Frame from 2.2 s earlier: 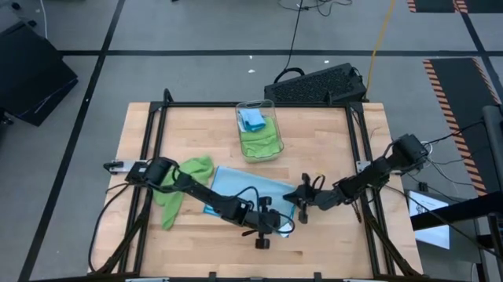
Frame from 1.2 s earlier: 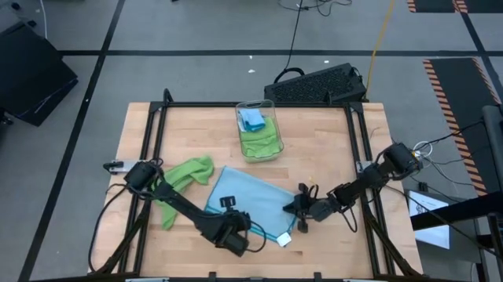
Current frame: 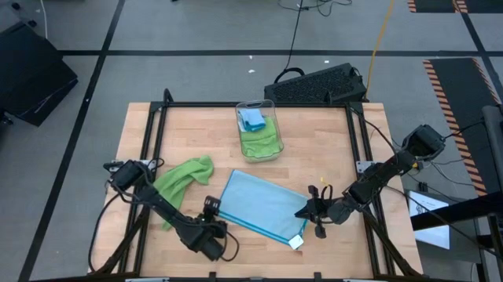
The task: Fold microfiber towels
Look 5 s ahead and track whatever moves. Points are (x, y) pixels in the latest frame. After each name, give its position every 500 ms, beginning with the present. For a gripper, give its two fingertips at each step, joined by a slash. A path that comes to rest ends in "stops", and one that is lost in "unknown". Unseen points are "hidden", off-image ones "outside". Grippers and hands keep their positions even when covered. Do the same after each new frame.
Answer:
light blue microfiber towel: (263, 205) (264, 206) (264, 206) (266, 208) (268, 211) (268, 213) (267, 215) (267, 216) (269, 217) stops
robot's left gripper: (217, 206)/(214, 214) (220, 202)/(216, 210) (220, 208)/(220, 208) (230, 214)/(230, 214) (234, 218)/(234, 218) (235, 218)/(235, 219) (239, 220)/(239, 221) (226, 211)/(225, 223) (227, 207)/(225, 218) (232, 204)/(233, 217) (234, 207)/(235, 218)
robot's right gripper: (295, 216)/(294, 215) (295, 216)/(294, 215) (293, 212)/(293, 211) (266, 226)/(267, 219) (238, 228)/(242, 214) (235, 225)/(238, 213) (237, 219)/(237, 219) (243, 232)/(243, 231) (246, 237)/(246, 237) (251, 227)/(251, 227) (252, 221)/(252, 221)

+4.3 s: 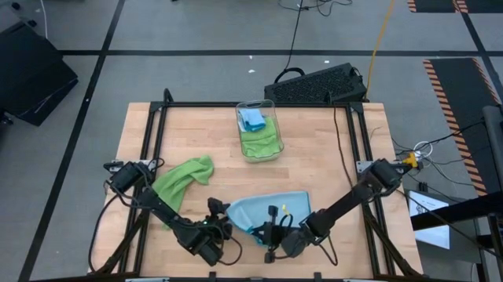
light blue microfiber towel: (270, 217) (271, 217) (273, 217) (275, 218) (274, 201) (274, 193) (276, 217) (277, 231) stops
robot's left gripper: (229, 205)/(229, 215) (234, 206)/(235, 218) (233, 205)/(235, 212) (237, 218)/(237, 218) (245, 198)/(245, 198) (240, 168)/(240, 169) (251, 231)/(251, 232) (257, 257)/(257, 257) (263, 244)/(263, 244) (260, 226)/(260, 227) (260, 219)/(261, 221)
robot's right gripper: (248, 231)/(248, 231) (252, 224)/(252, 224) (253, 220)/(253, 220) (257, 224)/(257, 223) (270, 206)/(270, 206) (289, 160)/(289, 159) (293, 217)/(293, 217) (294, 240)/(293, 240) (296, 249)/(296, 249) (291, 230)/(291, 230) (291, 225)/(291, 223)

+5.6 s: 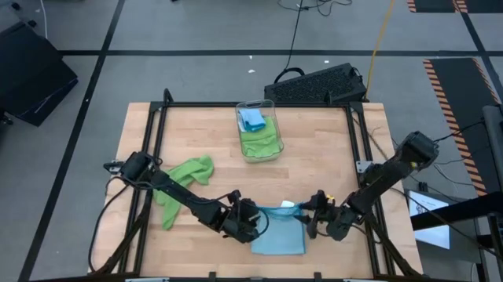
light blue microfiber towel: (278, 230) (278, 229) (277, 227) (275, 222) (273, 219) stops
robot's left gripper: (256, 206)/(260, 216) (262, 206)/(266, 218) (259, 202)/(262, 212) (254, 193)/(257, 204) (254, 208)/(254, 220) (248, 234)/(245, 248) (250, 229)/(246, 242) (250, 230)/(249, 235) (252, 232)/(252, 232) (254, 231)/(254, 232) (255, 228)/(255, 229)
robot's right gripper: (292, 216)/(296, 208) (296, 221)/(297, 210) (284, 219)/(284, 211) (282, 210)/(282, 206) (287, 225)/(286, 215) (284, 245)/(283, 236) (289, 253)/(289, 243) (288, 249)/(288, 239) (292, 259)/(291, 247) (294, 255)/(294, 243) (293, 251)/(293, 239)

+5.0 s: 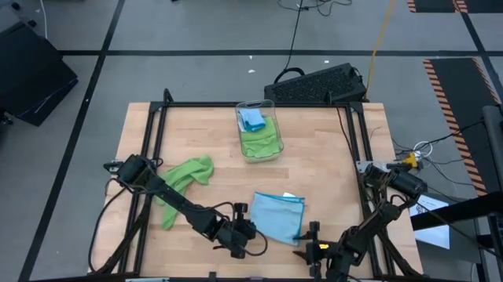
light blue microfiber towel: (277, 218) (277, 218) (278, 217) (278, 226) (284, 222) (287, 222) (281, 233) (281, 223) stops
robot's left gripper: (255, 229)/(255, 229) (257, 224)/(256, 225) (256, 223)/(256, 223) (255, 234)/(255, 235) (261, 220)/(261, 221) (262, 220)/(262, 221) (262, 236)/(262, 237) (260, 209)/(260, 210) (261, 197)/(263, 206) (272, 210)/(272, 220) (264, 204)/(264, 213)
robot's right gripper: (293, 251)/(293, 239) (294, 252)/(294, 240) (291, 246)/(292, 238) (294, 252)/(294, 251) (298, 239)/(298, 239) (300, 243)/(300, 243) (305, 245)/(305, 245) (303, 226)/(303, 226) (303, 223)/(305, 216) (286, 229)/(287, 224) (285, 224)/(285, 223)

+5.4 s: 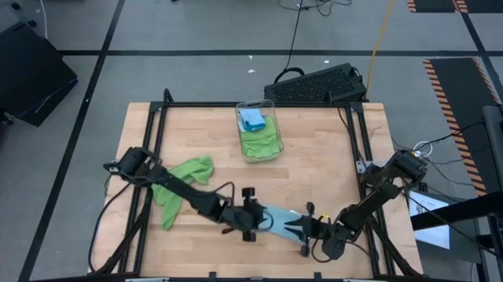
light blue microfiber towel: (283, 223) (282, 222) (282, 222) (282, 217) (277, 215) (273, 213) (270, 211) (269, 210) stops
robot's left gripper: (266, 209)/(267, 219) (263, 226)/(262, 237) (264, 217)/(261, 228) (262, 213)/(262, 214) (264, 211)/(264, 212) (265, 209)/(265, 211) (262, 203)/(262, 204) (264, 204)/(264, 205) (264, 207)/(264, 208) (264, 209)/(264, 210) (263, 202)/(264, 204)
robot's right gripper: (284, 227)/(284, 224) (291, 224)/(292, 218) (296, 233)/(297, 226) (289, 233)/(290, 226) (271, 227)/(274, 216) (268, 220)/(271, 211) (268, 223)/(271, 214) (261, 215)/(269, 201) (268, 201)/(269, 200) (271, 202)/(273, 199) (274, 216)/(276, 206)

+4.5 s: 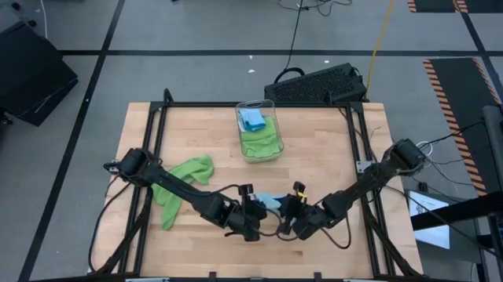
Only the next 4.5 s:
light blue microfiber towel: (268, 205) (266, 208) (263, 215) (265, 223) (266, 229) (271, 230) (272, 230) (270, 232) (273, 237) (271, 224)
robot's left gripper: (264, 209)/(264, 210) (263, 202)/(264, 204) (256, 212)/(256, 213) (254, 223)/(253, 224) (260, 227)/(259, 228) (266, 229)/(266, 230) (267, 228)/(267, 229) (261, 229)/(260, 231) (261, 236)/(260, 240) (249, 229)/(251, 247)
robot's right gripper: (271, 202)/(273, 199) (274, 216)/(276, 206) (281, 228)/(281, 217) (279, 222)/(279, 211) (276, 232)/(270, 215) (274, 233)/(268, 216) (272, 239)/(268, 231) (272, 239)/(271, 238) (275, 240)/(275, 239) (272, 230)/(272, 229)

